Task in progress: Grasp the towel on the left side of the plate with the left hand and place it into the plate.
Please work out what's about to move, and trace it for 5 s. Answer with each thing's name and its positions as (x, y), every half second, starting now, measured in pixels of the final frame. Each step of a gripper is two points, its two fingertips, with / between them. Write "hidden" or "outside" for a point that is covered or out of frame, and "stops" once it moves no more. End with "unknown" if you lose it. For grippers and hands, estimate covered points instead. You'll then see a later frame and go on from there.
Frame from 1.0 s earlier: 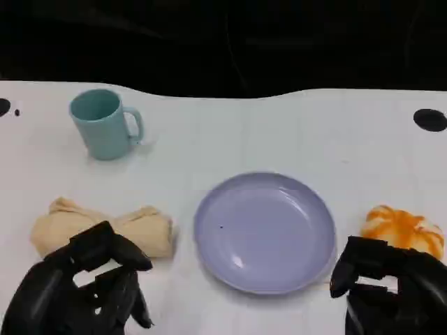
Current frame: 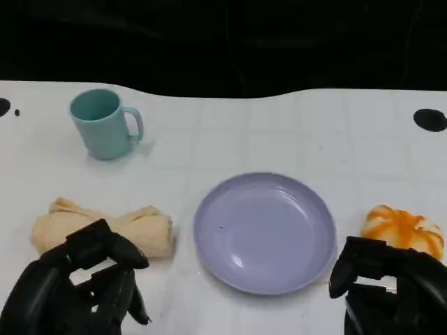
rolled beige towel: (102, 232) (102, 232) (102, 232) (99, 232) (97, 232) (94, 234) (94, 239) (127, 209) (188, 188) (233, 200) (248, 220)
left gripper: (131, 271)/(147, 265) (145, 281)/(150, 223) (123, 282)/(126, 181) (120, 272)/(128, 193) (117, 263)/(129, 205) (112, 255)/(130, 215) (114, 251)/(125, 213) (146, 223)/(160, 173) (202, 212)/(222, 158) (241, 225)/(265, 179) (245, 239)/(279, 183)
right gripper: (350, 299)/(334, 295) (346, 301)/(329, 297) (342, 303)/(325, 298) (342, 306)/(325, 302) (342, 309)/(325, 306) (341, 311)/(325, 308) stops

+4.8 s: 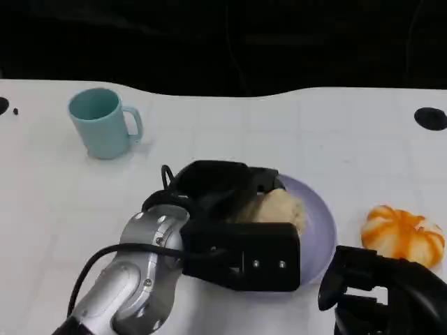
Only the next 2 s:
rolled beige towel: (242, 212) (256, 232) stops
left gripper: (247, 237)/(277, 191) (242, 241)/(282, 170) (209, 253)/(239, 204) (176, 265)/(195, 238) (143, 277)/(152, 271)

